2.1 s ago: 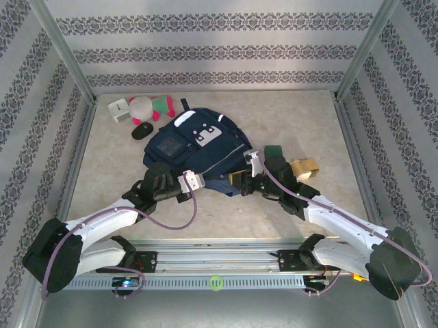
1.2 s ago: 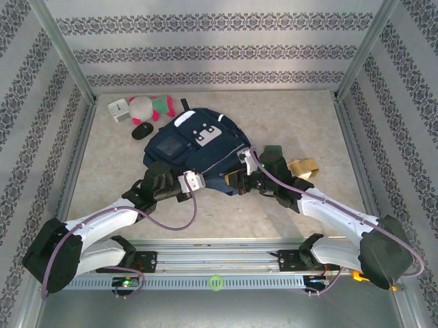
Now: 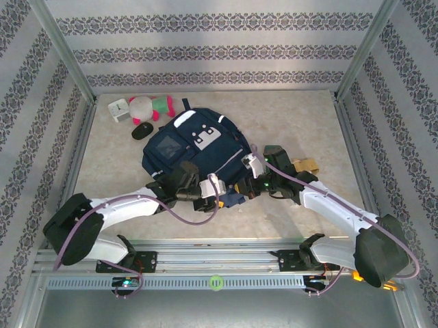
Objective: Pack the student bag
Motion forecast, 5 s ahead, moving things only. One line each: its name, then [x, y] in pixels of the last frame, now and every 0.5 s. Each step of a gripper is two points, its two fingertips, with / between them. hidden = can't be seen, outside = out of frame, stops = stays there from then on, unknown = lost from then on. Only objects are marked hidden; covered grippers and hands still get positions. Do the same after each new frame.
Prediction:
navy blue backpack: [196, 155] [196, 155] [195, 156] [193, 157] [191, 162] [188, 167] [187, 170] [191, 173] [191, 172] stops
robot's left gripper: [219, 187]/[222, 203] [223, 195]/[223, 195] [222, 193]/[222, 194] [196, 189]/[197, 194] [217, 191]/[220, 207] [198, 193]/[199, 194] [207, 186]/[211, 206] [209, 197]/[209, 197] [201, 193]/[204, 207] [193, 179]/[197, 201] [203, 186]/[204, 200]
robot's right gripper: [236, 187]/[236, 187] [233, 191]/[234, 191] [233, 190]/[233, 190] [240, 189]/[240, 189] [231, 198]/[231, 198] [236, 188]/[236, 188] [226, 196]/[226, 196] [239, 179]/[239, 179] [241, 166]/[244, 167] [236, 185]/[245, 185] [231, 193]/[240, 195]

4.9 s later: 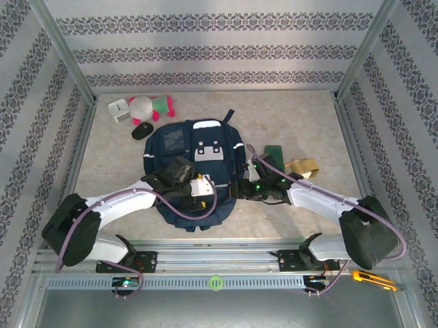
navy blue backpack: [195, 173] [192, 170] [191, 172] [190, 174] [191, 173] [192, 171] [193, 169] [194, 168] [197, 166] [199, 163] [200, 162]
robot's left gripper: [202, 182]/[204, 203] [195, 174]/[195, 174] [191, 177]/[191, 177] [191, 177]/[191, 177] [191, 176]/[191, 176] [191, 172]/[191, 172] [193, 170]/[193, 170] [196, 168]/[196, 169] [197, 164]/[197, 164] [200, 161]/[200, 161] [203, 163]/[203, 163]
robot's right gripper: [231, 193]/[241, 194] [244, 176]/[253, 174] [239, 165]/[245, 154] [233, 173]/[232, 161] [230, 174]/[230, 171] [231, 169]/[231, 169] [228, 181]/[228, 181] [223, 177]/[225, 175] [230, 171]/[230, 171] [235, 173]/[235, 173] [223, 181]/[223, 181]

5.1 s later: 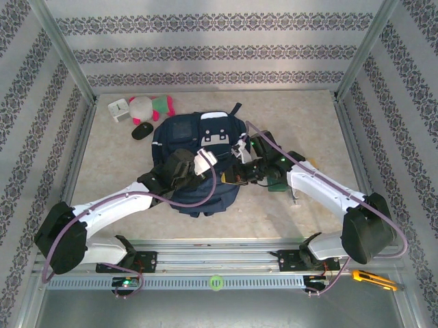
navy blue backpack: [200, 161] [197, 162] [185, 165] [185, 160] [187, 160] [193, 164] [198, 167] [201, 166] stops
robot's left gripper: [203, 163]/[204, 163] [204, 161]/[204, 161] [197, 159]/[197, 159] [205, 152]/[205, 152] [205, 149]/[205, 149] [207, 158]/[207, 158] [205, 163]/[205, 163] [194, 150]/[201, 157] [184, 181]/[193, 182] [197, 188]/[205, 188] [201, 185]/[201, 185]
robot's right gripper: [222, 181]/[222, 181] [225, 175]/[225, 175] [219, 171]/[219, 171] [214, 175]/[214, 175] [216, 178]/[224, 179] [226, 156]/[234, 162] [217, 154]/[217, 154] [217, 158]/[217, 158] [214, 157]/[214, 157] stops

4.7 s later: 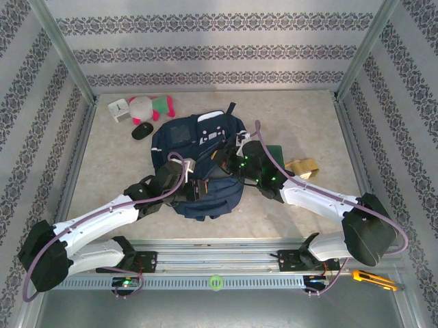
navy blue backpack: [201, 165] [202, 167] [203, 169] [204, 169] [206, 167] [210, 166] [210, 166] [211, 167] [205, 168] [197, 170] [194, 171]
robot's left gripper: [202, 187]/[206, 187] [193, 184]/[193, 184] [166, 182]/[166, 182] [161, 166]/[161, 166] [161, 151]/[164, 151] [154, 140]/[168, 146] [198, 145]/[212, 168] [204, 144]/[211, 154] [194, 150]/[195, 151] [193, 161]/[193, 162] [191, 156]/[192, 157]
robot's right gripper: [212, 157]/[212, 157] [216, 153]/[216, 153] [226, 145]/[226, 145] [228, 139]/[229, 139] [227, 134]/[227, 135] [225, 134]/[225, 134] [220, 136]/[220, 137] [221, 139]/[221, 140] [220, 142]/[221, 145] [241, 145]/[250, 152] [272, 161]/[290, 165]

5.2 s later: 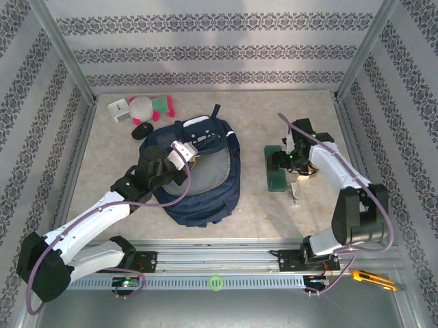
green pencil case: [275, 168] [274, 168] [267, 167] [267, 167] [267, 165] [266, 155] [242, 160] [211, 174] [199, 178] [198, 176] [196, 175]
small white and grey stapler: [294, 191] [292, 185] [287, 178] stops
robot's left gripper: [192, 157]/[193, 157] [194, 156]/[194, 157] [193, 154]/[194, 155] [190, 152]/[191, 153] [189, 152]/[190, 153] [188, 152]/[189, 153] [187, 148]/[188, 149] [189, 148]/[190, 148] stops
robot's right gripper: [271, 169]/[291, 172] [266, 170]/[286, 171] [259, 166]/[279, 165] [259, 165]/[280, 167] [254, 173]/[274, 176] [258, 174]/[274, 175] [249, 166]/[258, 154] [224, 182]/[218, 166] [217, 178]/[210, 157] [210, 176]/[222, 167] [196, 177]/[208, 185]

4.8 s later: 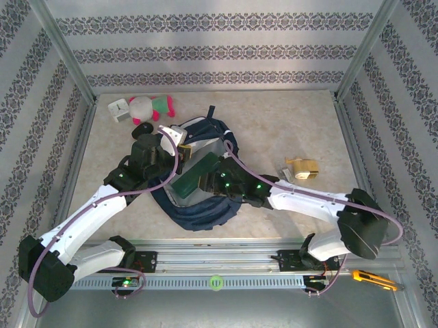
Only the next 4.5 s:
yellow pencil sharpener: [305, 169] [305, 169] [305, 169] [305, 169] [305, 169] hidden [303, 165] [301, 161] [300, 159] [299, 157]
robot's right gripper: [201, 183]/[212, 185] [197, 179]/[203, 185] [180, 159]/[183, 163] [180, 152]/[185, 159] [212, 158]/[221, 165] [284, 156]/[302, 166] [295, 163]/[311, 178] [297, 146]/[314, 159] [289, 156]/[308, 165] [290, 148]/[308, 156]

